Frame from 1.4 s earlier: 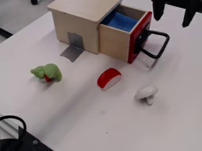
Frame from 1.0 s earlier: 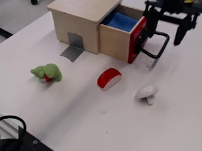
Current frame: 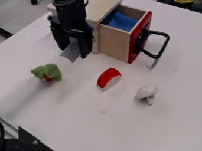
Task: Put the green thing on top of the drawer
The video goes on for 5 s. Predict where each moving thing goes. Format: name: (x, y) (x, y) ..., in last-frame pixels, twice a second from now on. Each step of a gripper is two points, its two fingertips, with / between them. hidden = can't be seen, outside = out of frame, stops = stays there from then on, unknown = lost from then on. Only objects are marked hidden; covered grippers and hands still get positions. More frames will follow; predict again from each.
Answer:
green plush toy: (47, 73) (47, 73) (47, 73) (47, 72) (45, 71) (48, 63) (53, 23) (63, 4) (74, 2) (80, 0) (85, 0)
black gripper: (63, 49)/(84, 58) (49, 54)/(66, 63) (39, 60)/(56, 68) (37, 64)/(55, 71) (38, 67)/(54, 73) (45, 59)/(57, 63) (51, 17)/(63, 20) outside outside outside outside

